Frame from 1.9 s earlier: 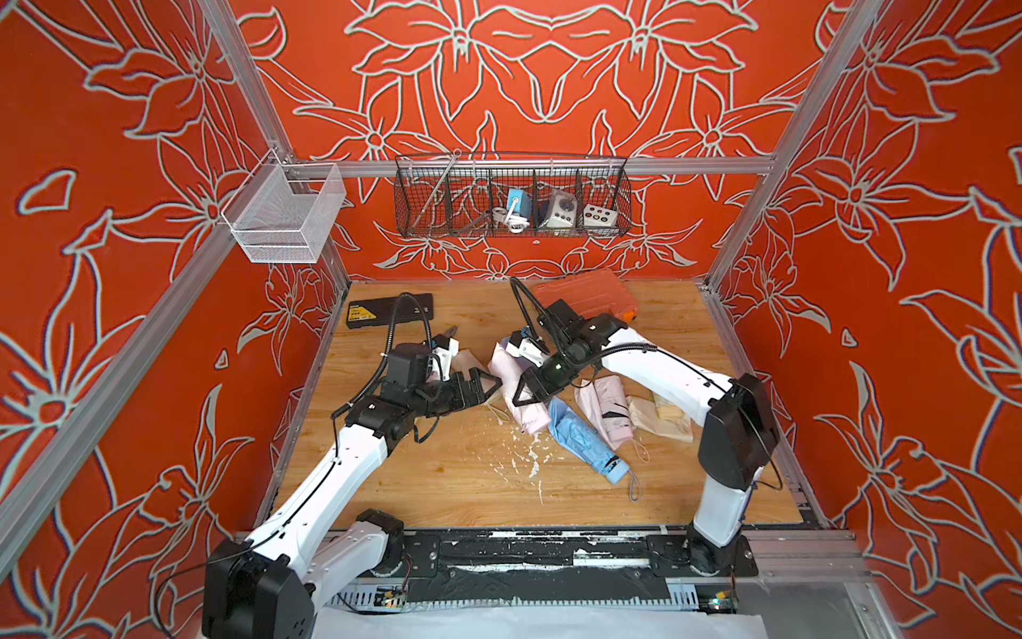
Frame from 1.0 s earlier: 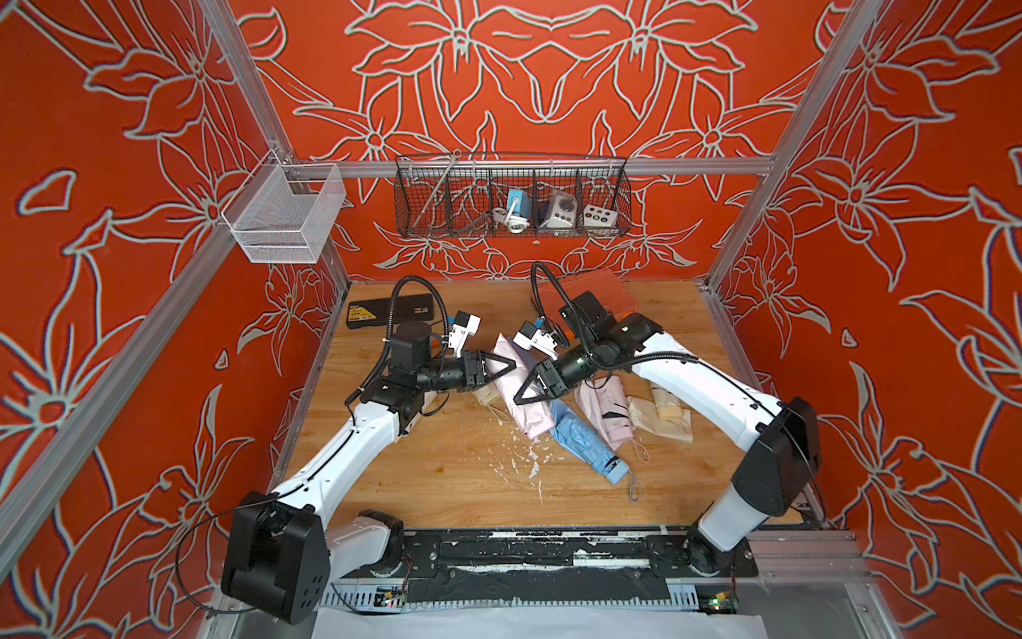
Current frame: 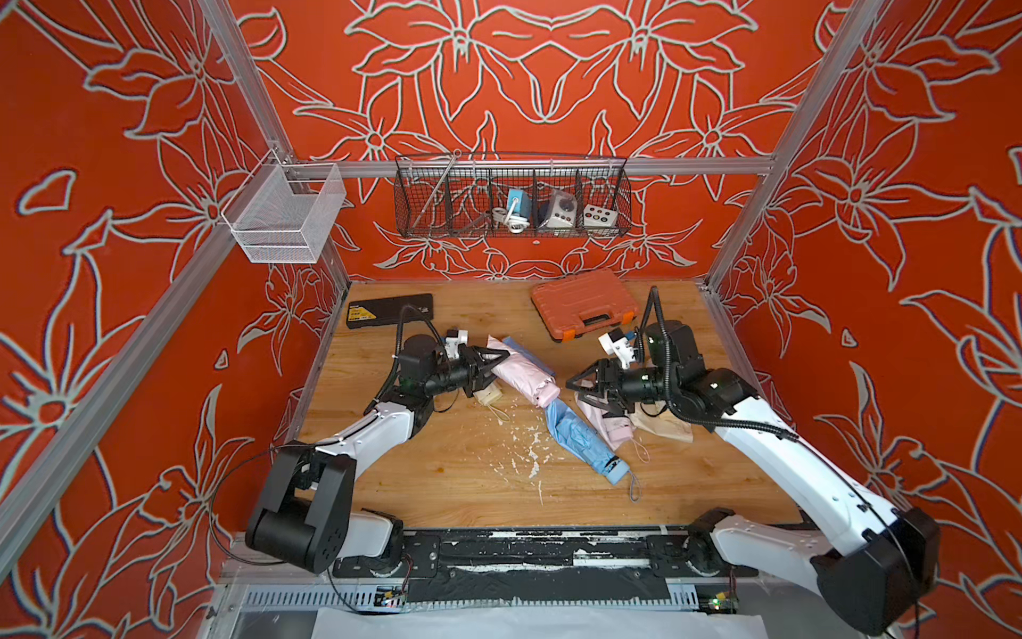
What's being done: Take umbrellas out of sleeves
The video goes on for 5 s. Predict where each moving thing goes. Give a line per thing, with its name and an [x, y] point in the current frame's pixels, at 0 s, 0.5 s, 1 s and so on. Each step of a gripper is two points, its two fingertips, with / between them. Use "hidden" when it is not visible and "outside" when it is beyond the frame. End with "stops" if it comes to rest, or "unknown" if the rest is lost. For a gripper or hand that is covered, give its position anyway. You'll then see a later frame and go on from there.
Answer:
robot's left gripper: [507, 364]/[508, 355] [506, 366]/[505, 356] [504, 363]/[503, 353] [503, 363]/[503, 353] [503, 362]/[502, 353] [501, 361]/[501, 351] [496, 369]/[498, 350] [481, 380]/[491, 361] [486, 373]/[490, 367] [484, 374]/[484, 373] [468, 369]/[469, 369]
robot's right gripper: [567, 384]/[578, 396] [549, 378]/[560, 392] [539, 369]/[546, 381] [538, 373]/[545, 388] [536, 370]/[542, 385] [529, 370]/[535, 385] [534, 372]/[537, 381] [543, 382]/[547, 391] [544, 387]/[548, 395] stops

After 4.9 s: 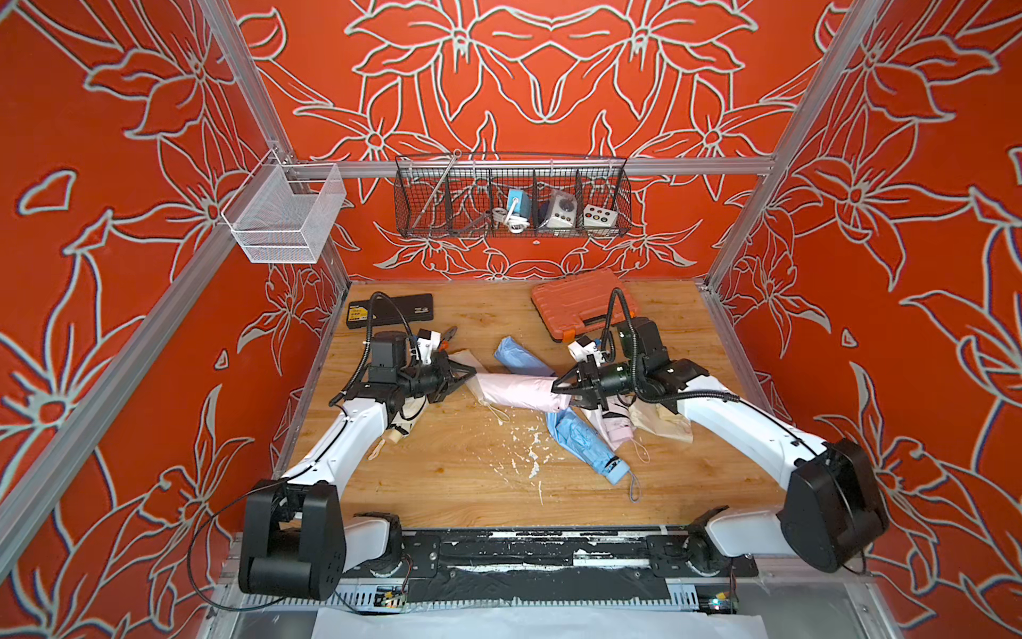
pink umbrella sleeve: [519, 391] [520, 388] [522, 385] [520, 385] [516, 386] [513, 388] [491, 384] [468, 393] [444, 404] [453, 425] [484, 451]
robot's left gripper: [474, 371]/[474, 371] [469, 383]/[480, 364] [486, 380]/[493, 367] [490, 370]/[491, 370] [484, 363]/[485, 362] [478, 364]/[478, 363] [449, 358]/[450, 358] [440, 367]/[441, 366] [409, 382]/[410, 381] [445, 422]/[446, 421] [471, 451]/[478, 440]
robot's right gripper: [549, 389]/[553, 397] [552, 389]/[555, 396] [549, 381]/[552, 389] [548, 379]/[552, 391] [550, 386]/[553, 396] [551, 395]/[554, 401] [560, 399]/[563, 405] [566, 403]/[568, 410] [570, 413]/[573, 420] stops

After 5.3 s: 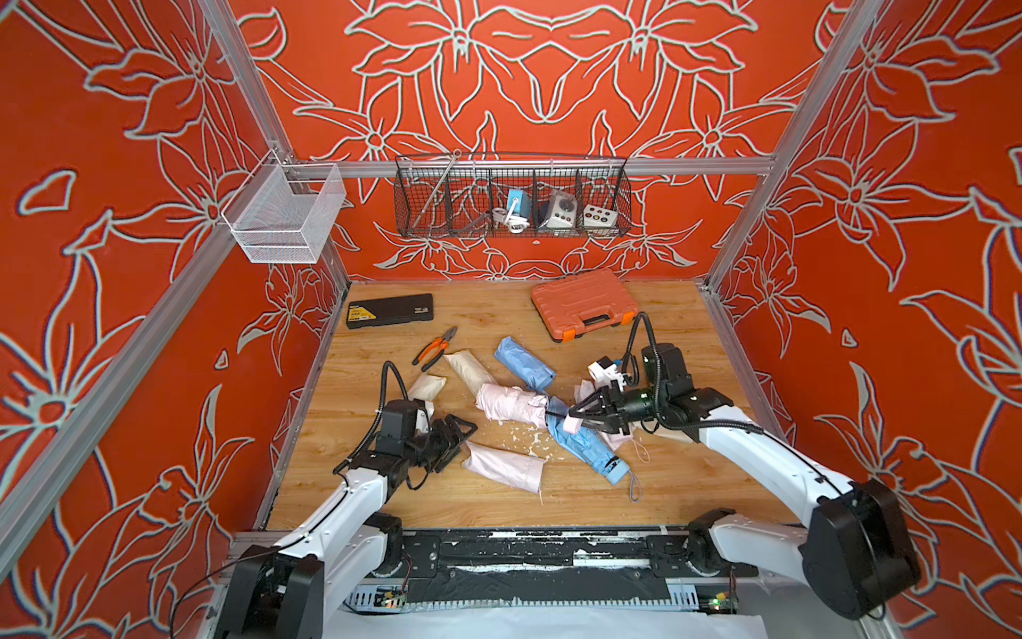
pink folded umbrella: [524, 407] [517, 415] [512, 419] [511, 420] [514, 432] [509, 455] stops
pink umbrella sleeve: [503, 466] [503, 466] [503, 466] [503, 466] [503, 468] [499, 481] stops
robot's left gripper: [460, 448]/[476, 427] [449, 425]/[468, 410] [444, 412]/[464, 397] [448, 415]/[466, 400] [460, 423]/[478, 410] [454, 436]/[474, 425] [454, 427]/[476, 416] [460, 413]/[482, 400] [465, 441]/[487, 425] stops
robot's right gripper: [571, 413]/[573, 420] [565, 423]/[568, 429] [560, 426]/[563, 432] [554, 424]/[557, 430] [542, 425]/[545, 431] [539, 459]/[543, 464] [541, 460]/[555, 467] [541, 396]/[571, 386] [528, 376]/[556, 359] [520, 382]/[543, 367] [522, 374]/[535, 366]

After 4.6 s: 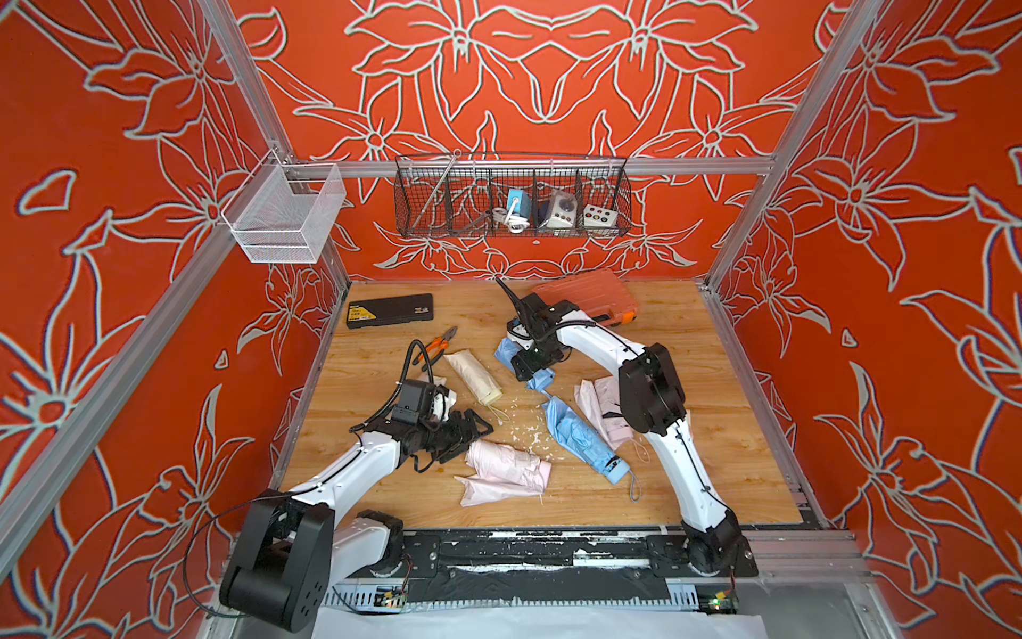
blue umbrella in sleeve: [525, 364] [525, 356] [531, 354] [558, 373] [572, 386] [569, 387] [558, 393] [552, 391] [548, 387] [545, 377] [546, 361]
robot's left gripper: [470, 447]/[492, 430] [471, 445]/[494, 428] [477, 414]/[499, 401] [500, 389]/[520, 379] [527, 387]/[544, 379] [531, 374]/[548, 365] [531, 373]/[547, 364] [533, 373]/[543, 367] [537, 373]/[542, 369] [529, 362]/[533, 357] [532, 347]/[533, 340]
robot's right gripper: [519, 379]/[540, 366] [523, 375]/[536, 367] [523, 356]/[536, 348] [557, 393]/[572, 386] [569, 401]/[584, 395] [564, 403]/[578, 397] [552, 411]/[565, 404] [544, 406]/[557, 400] [543, 407]/[561, 399] [577, 371]/[598, 372] [580, 371]/[589, 385]

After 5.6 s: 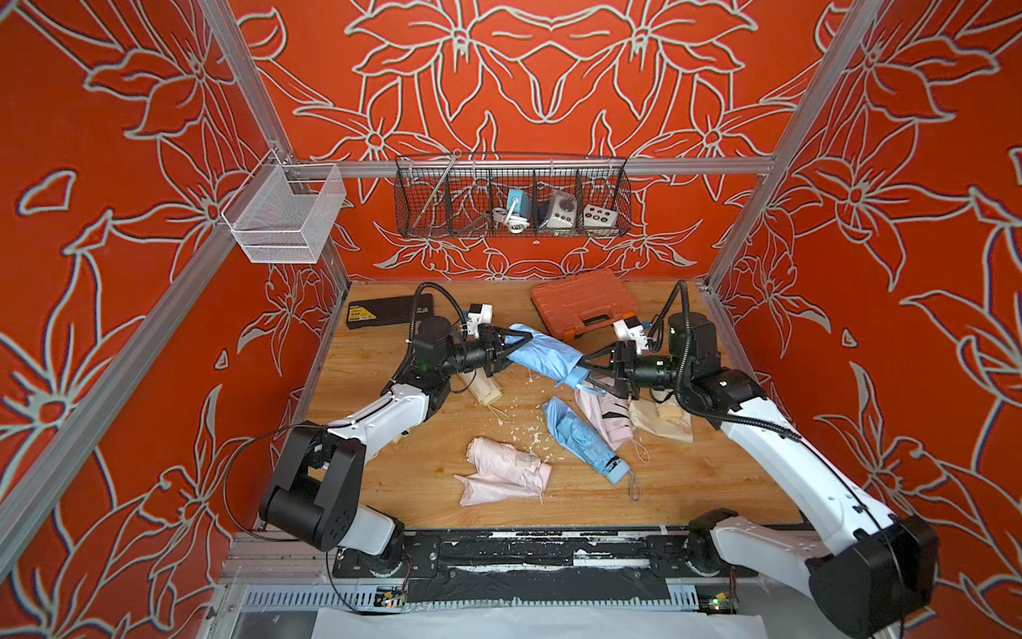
blue umbrella in sleeve: [546, 356] [546, 354] [546, 353] [546, 354] [547, 354] [543, 351] [532, 347] [524, 347] stops
robot's left gripper: [531, 344]/[532, 338] [530, 341]/[531, 335] [530, 341]/[531, 334] [530, 341]/[531, 334] [531, 340]/[532, 334] [532, 337]/[534, 332] [510, 332]/[510, 325] [507, 337]/[508, 330] stops
robot's right gripper: [579, 361]/[584, 375] [579, 355]/[583, 368] [577, 356]/[580, 371] [574, 354]/[577, 370] [572, 359]/[575, 377] [572, 361]/[575, 380] [579, 378]/[584, 402] [564, 364]/[566, 383] [557, 358]/[558, 373] stops

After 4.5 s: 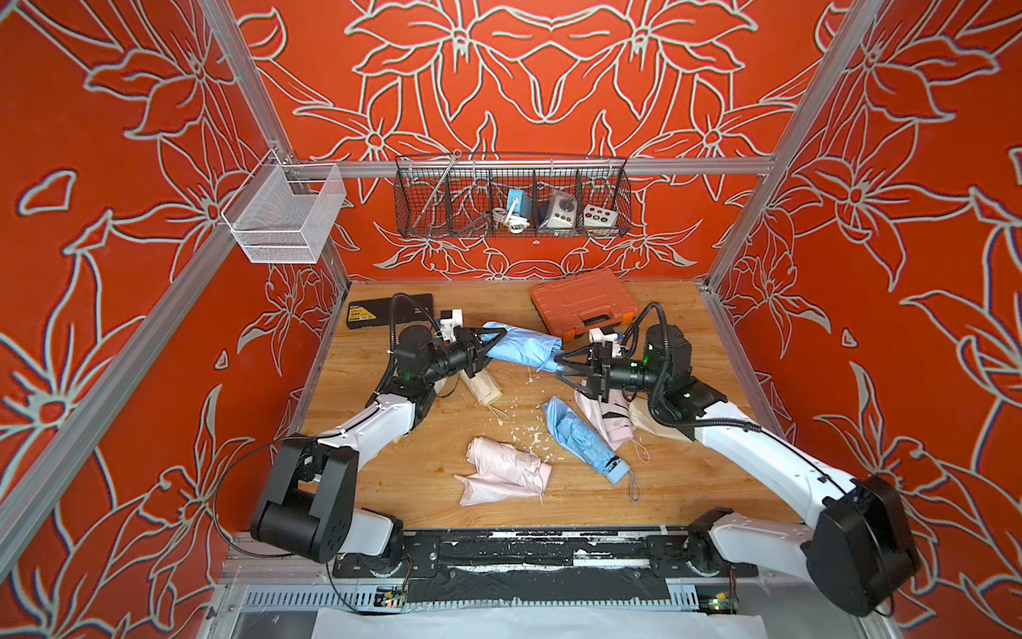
robot's left gripper: [505, 339]/[506, 332] [505, 340]/[505, 334] [505, 341]/[505, 334] [505, 341]/[505, 334] [505, 341]/[505, 335] [505, 342]/[505, 335] [503, 346]/[503, 339] [502, 344]/[502, 337] [502, 350]/[503, 332] [490, 356]/[495, 338] [493, 354]/[495, 347]

